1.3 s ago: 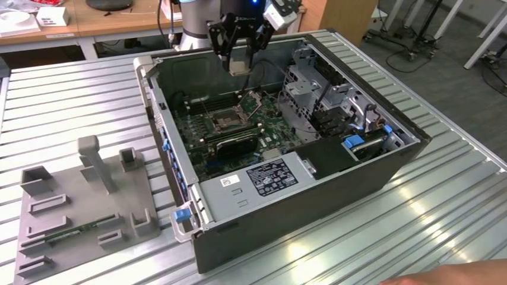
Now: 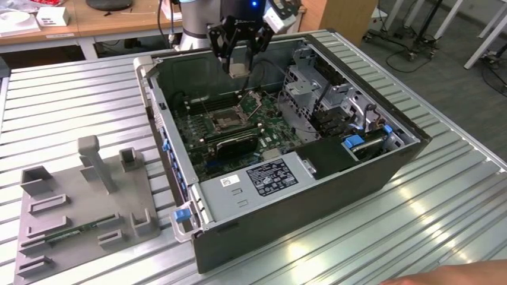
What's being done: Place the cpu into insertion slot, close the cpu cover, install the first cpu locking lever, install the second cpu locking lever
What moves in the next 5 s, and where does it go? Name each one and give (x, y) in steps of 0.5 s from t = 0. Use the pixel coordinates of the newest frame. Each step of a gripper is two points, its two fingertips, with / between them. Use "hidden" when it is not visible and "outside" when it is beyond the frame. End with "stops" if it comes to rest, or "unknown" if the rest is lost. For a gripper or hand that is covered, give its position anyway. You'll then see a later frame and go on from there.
silver square CPU: (238, 70) (237, 71) (237, 72) (237, 72) (237, 73) (237, 73) (237, 74) (237, 76) (237, 79) (236, 82) (235, 85)
gripper: (247, 72)/(228, 75) (247, 73)/(228, 77) (247, 73)/(228, 77) (247, 75)/(228, 78) (246, 75)/(228, 79) (246, 75)/(228, 79) (246, 76)/(228, 79) (246, 78)/(228, 81) (246, 80)/(228, 84) (246, 84)/(228, 88) (245, 86)/(227, 90)

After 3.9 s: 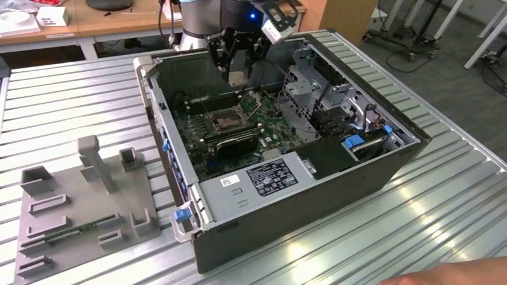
silver square CPU: (237, 78) (236, 81) (236, 85) (235, 88) (234, 91) (232, 94) stops
gripper: (246, 80)/(228, 83) (246, 84)/(228, 87) (245, 86)/(227, 89) (244, 88)/(226, 92) (243, 92)/(225, 95) (241, 94)/(223, 98) stops

